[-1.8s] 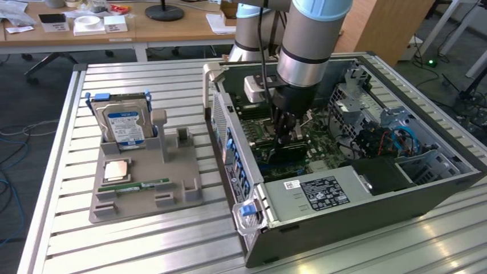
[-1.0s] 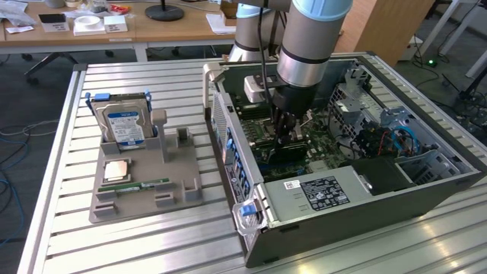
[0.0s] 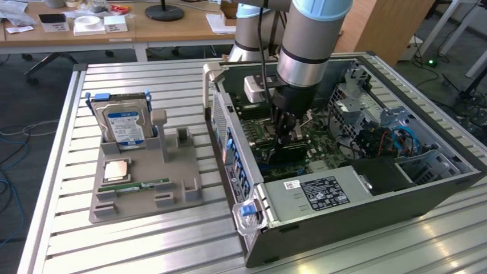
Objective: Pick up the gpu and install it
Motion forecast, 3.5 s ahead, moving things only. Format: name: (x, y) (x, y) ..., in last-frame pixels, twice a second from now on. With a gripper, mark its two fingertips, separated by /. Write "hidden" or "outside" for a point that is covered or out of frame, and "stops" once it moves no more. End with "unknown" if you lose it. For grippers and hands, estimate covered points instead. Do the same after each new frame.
gripper: (277, 147)/(277, 148) (278, 146)/(278, 146) (278, 144)/(278, 144) (279, 142)/(279, 142) (279, 141)/(280, 142) (280, 141)/(281, 141) stops

